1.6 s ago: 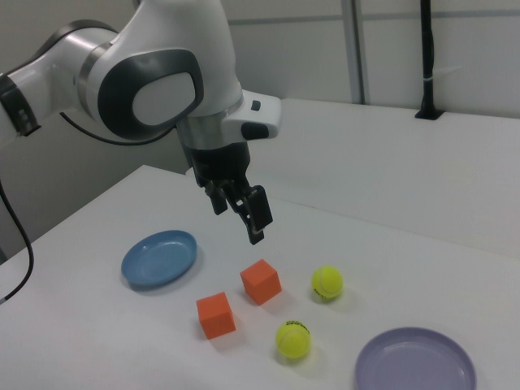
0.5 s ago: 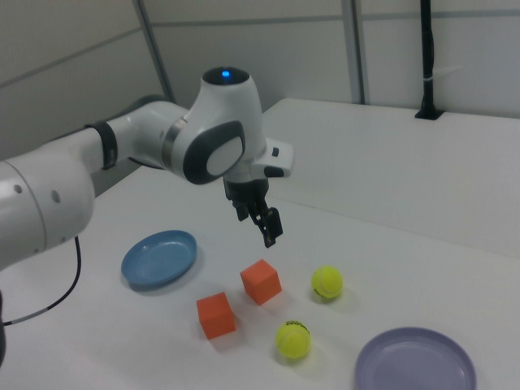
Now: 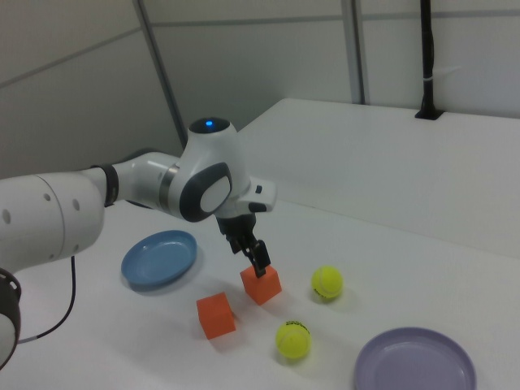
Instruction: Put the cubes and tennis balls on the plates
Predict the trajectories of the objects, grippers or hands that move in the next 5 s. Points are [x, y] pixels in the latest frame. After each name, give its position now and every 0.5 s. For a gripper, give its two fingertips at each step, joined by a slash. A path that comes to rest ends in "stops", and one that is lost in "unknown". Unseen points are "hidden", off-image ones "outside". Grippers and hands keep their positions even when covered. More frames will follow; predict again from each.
orange cube: [261, 282] [259, 279] [258, 277] [229, 265] [163, 241] [153, 246] [152, 256] [151, 262] stops
gripper: [261, 274]/[239, 253] [266, 287]/[244, 267] [264, 289]/[246, 271] [240, 258]/[226, 247] [164, 238]/[149, 229] [152, 254]/[138, 247] [152, 254]/[135, 245] [159, 234]/[136, 222] [193, 244]/[174, 231] [211, 290]/[200, 266] [215, 316]/[207, 288]

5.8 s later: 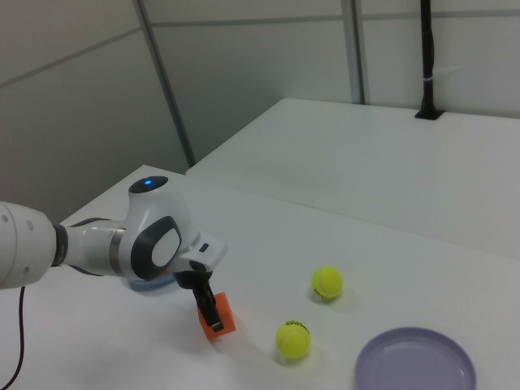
orange cube: [216, 315] [190, 286] [165, 256] [139, 227] [139, 234] [140, 241] stops
gripper: [219, 327]/[210, 300] [221, 311]/[215, 293] [186, 244]/[175, 229] [148, 235]/[135, 223] [149, 255]/[135, 246] [149, 247]/[136, 237] [150, 248]/[137, 238] [151, 245]/[130, 231] [165, 208]/[147, 191] [252, 258]/[237, 232] [270, 310]/[254, 281]

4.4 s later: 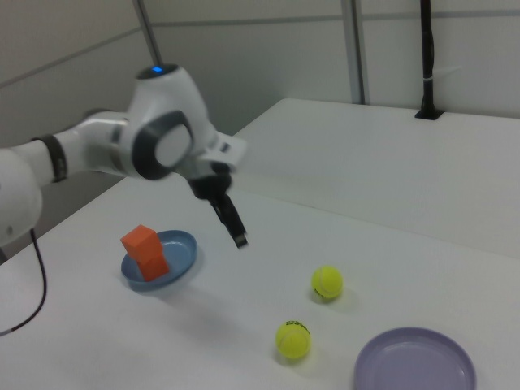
yellow tennis ball: [293, 340] [293, 340] [293, 340] [293, 339] [292, 338] [306, 340] [340, 346] [373, 351] [381, 361] [377, 368] [376, 368]
gripper: [241, 242]/[227, 219] [268, 303]/[252, 274] [289, 324]/[271, 293] [300, 344]/[282, 312] [305, 354]/[287, 324] [309, 342]/[296, 319] [366, 346]/[351, 316] [395, 372]/[381, 341] [401, 375]/[378, 334] [360, 289]/[336, 253] [321, 274]/[298, 246]

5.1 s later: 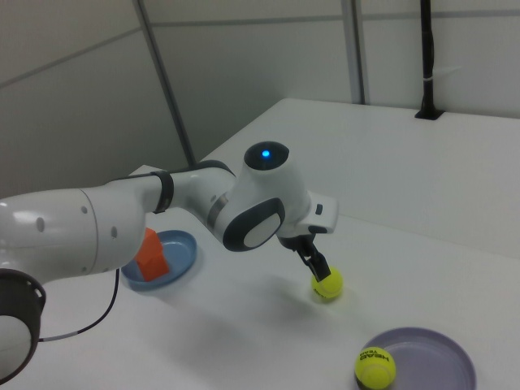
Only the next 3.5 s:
yellow tennis ball: [327, 282] [327, 282] [327, 281] [350, 298] [381, 320] [411, 341] [425, 354] [434, 363]
gripper: [320, 278]/[298, 250] [324, 277]/[302, 250] [333, 299]/[311, 272] [334, 287]/[318, 268] [394, 280]/[377, 255] [423, 360]/[407, 330] [417, 378]/[395, 340] [367, 293]/[338, 250]

